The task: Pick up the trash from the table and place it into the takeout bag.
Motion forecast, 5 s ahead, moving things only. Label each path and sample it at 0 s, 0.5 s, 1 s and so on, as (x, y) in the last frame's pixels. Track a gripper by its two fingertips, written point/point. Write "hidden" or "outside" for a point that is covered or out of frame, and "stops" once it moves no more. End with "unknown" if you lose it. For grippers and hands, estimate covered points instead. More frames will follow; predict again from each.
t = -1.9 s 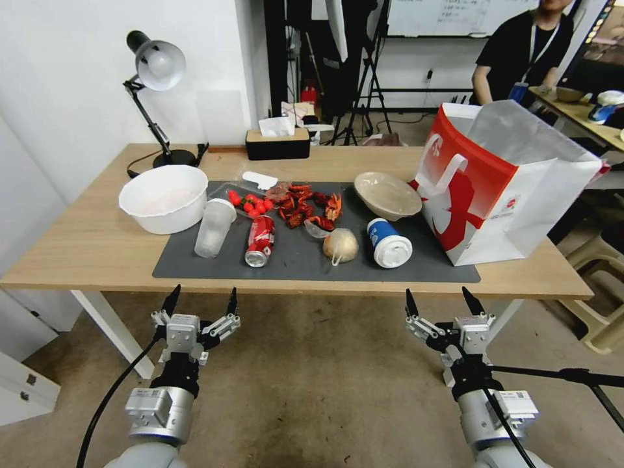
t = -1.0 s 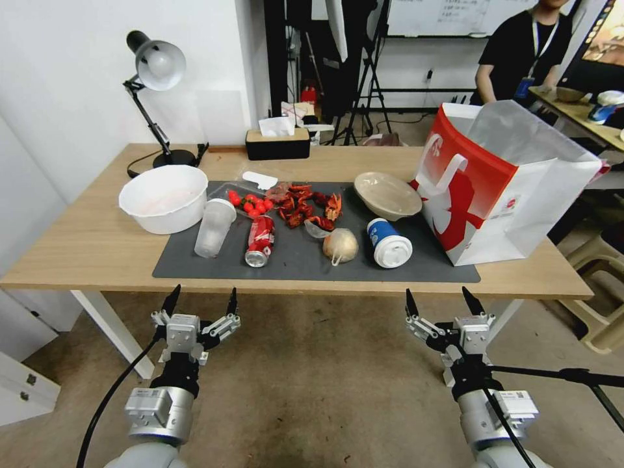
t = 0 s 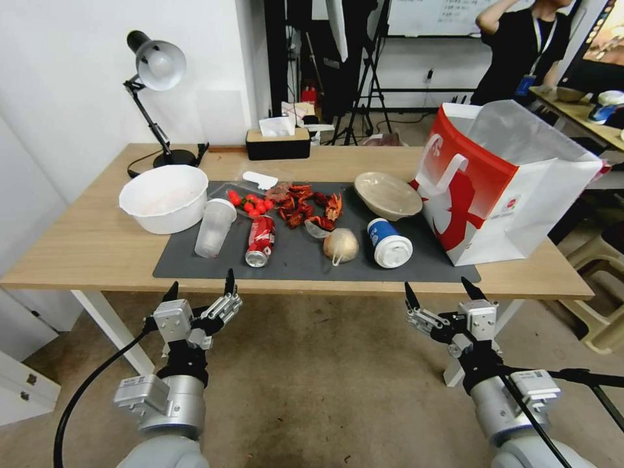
blue paper cup with white lid: (389, 243) (389, 243) (389, 243) (389, 243) (389, 243) (399, 232) (448, 180) (496, 128) (526, 97) hidden hidden
robot's left gripper: (180, 284)/(232, 271) (180, 285)/(232, 273) (190, 287)/(240, 278) (181, 288)/(232, 278) (177, 290)/(227, 280) (176, 291)/(227, 281) (170, 290)/(221, 280) stops
robot's right gripper: (461, 279)/(406, 285) (459, 282)/(405, 287) (451, 244)/(401, 249) (425, 215)/(382, 221) (410, 239)/(370, 245) (406, 247)/(371, 251) (421, 189)/(391, 196) (521, 94)/(480, 95) (553, 115)/(500, 110) (543, 115)/(486, 110) (469, 146)/(421, 153)

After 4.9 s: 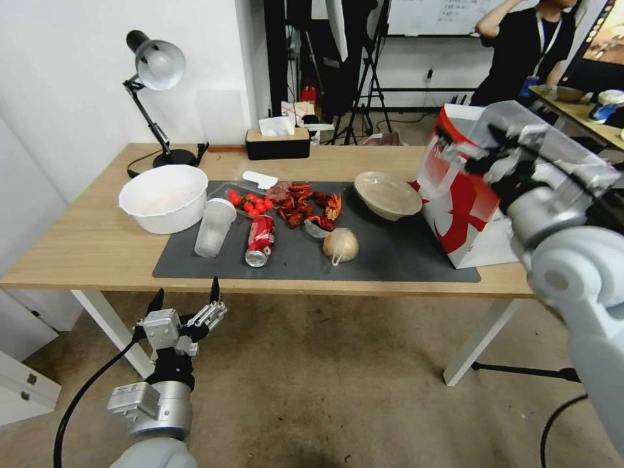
bun in clear plastic wrap: (337, 244) (337, 244) (337, 244) (337, 244) (337, 244) (337, 244) (337, 244) (337, 244) (334, 243) (344, 230) (425, 137)
robot's left gripper: (165, 290)/(217, 279) (167, 292)/(218, 281) (167, 295)/(218, 284) (168, 296)/(219, 286) (168, 296)/(219, 285) (169, 297)/(219, 286) (166, 299)/(216, 288) (162, 303)/(213, 291) (159, 304)/(210, 291) stops
robot's right gripper: (487, 126)/(437, 129) (452, 210)/(405, 219) (455, 278)/(408, 283) (457, 296)/(410, 301) (455, 293)/(408, 298) (448, 282)/(402, 288) (399, 230)/(358, 238) (361, 229)/(324, 237) (350, 241)/(321, 247) (351, 237)/(339, 239) (432, 122)/(428, 123)

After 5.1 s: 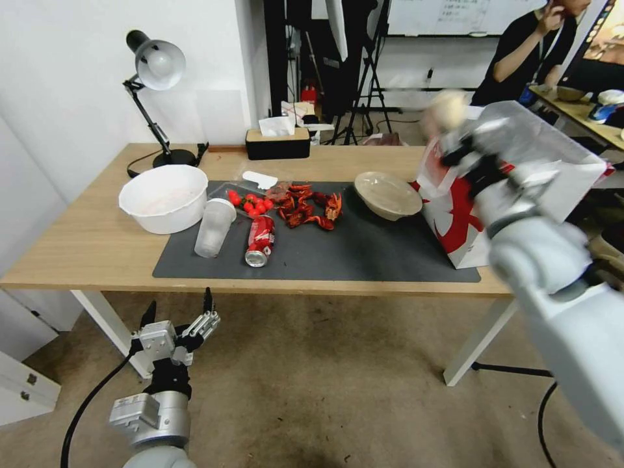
robot's right gripper: (464, 104)/(459, 105) (536, 116)/(521, 116) (554, 118)/(505, 118) (519, 124)/(462, 123) (475, 173)/(422, 179) (464, 241)/(414, 243) (459, 263)/(411, 264) (454, 273)/(407, 274) (450, 275)/(403, 277) (440, 263)/(396, 261) (419, 246)/(387, 229)

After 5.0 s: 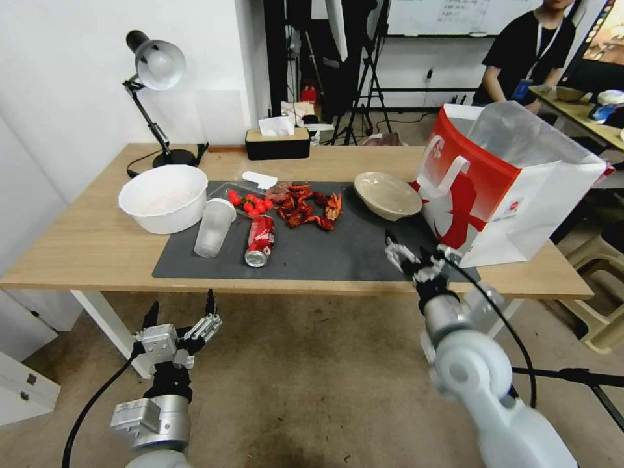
beige shallow bowl: (387, 196) (387, 196) (387, 196) (387, 196) (387, 196) (388, 196) (393, 198) (394, 205) (387, 210) (406, 159) (500, 106)
robot's right gripper: (419, 246)/(387, 229) (409, 228)/(386, 202) (419, 224)/(396, 196) (416, 223)/(394, 194) (413, 222)/(391, 194) (405, 219)/(393, 202) (404, 217)/(398, 208) (406, 217)/(404, 214) (405, 221)/(403, 219) (436, 164)/(433, 163) (573, 72)/(567, 72)

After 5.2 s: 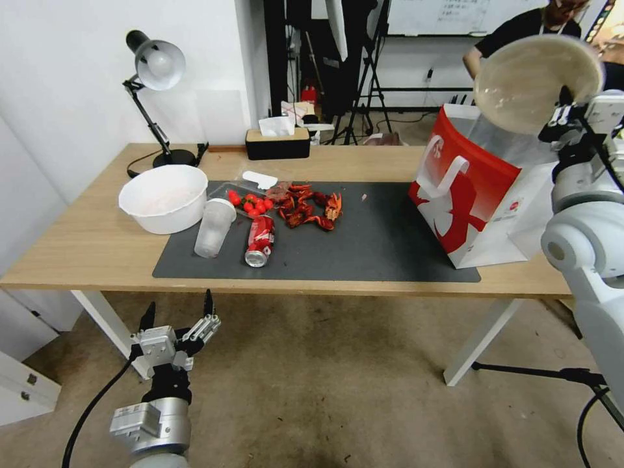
beige shallow bowl: (538, 85) (517, 142) hidden hidden hidden hidden hidden hidden hidden hidden hidden
robot's left gripper: (156, 304)/(209, 291) (157, 304)/(209, 292) (156, 304)/(209, 291) (154, 305)/(207, 292) (157, 305)/(209, 293) (158, 305)/(210, 293) (160, 302)/(211, 290) (151, 274)/(200, 264) (159, 241)/(205, 238) (177, 234)/(218, 232) (190, 230)/(228, 230)
robot's right gripper: (578, 86)/(573, 86) (584, 94)/(544, 95) (523, 124)/(470, 117) (478, 190)/(431, 190) (480, 278)/(436, 278) (474, 291)/(431, 291) (472, 293)/(428, 294) (458, 281)/(415, 284) (458, 286)/(414, 289) (458, 292)/(413, 294) (461, 297)/(415, 298)

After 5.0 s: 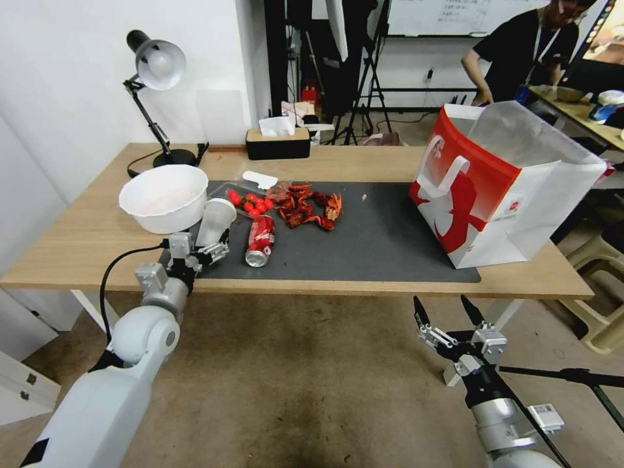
clear plastic cup: (215, 228) (215, 228) (216, 223) (249, 191) (290, 151) (360, 127) (437, 108) (484, 96) hidden hidden hidden
robot's left gripper: (190, 230)/(228, 230) (196, 233)/(233, 234) (208, 231)/(229, 230) (212, 199)/(229, 200) (276, 157)/(290, 164) (362, 128)/(377, 135) (432, 104)/(449, 114) (491, 90)/(506, 108) (503, 95)/(511, 120) (493, 77)/(509, 127) (477, 63)/(502, 109)
robot's right gripper: (461, 297)/(415, 298) (464, 297)/(417, 299) (463, 297)/(417, 299) (463, 297)/(417, 299) (463, 298)/(416, 300) (463, 298)/(414, 300) (464, 302)/(416, 302) (466, 301)/(417, 301) (472, 302)/(423, 302) stops

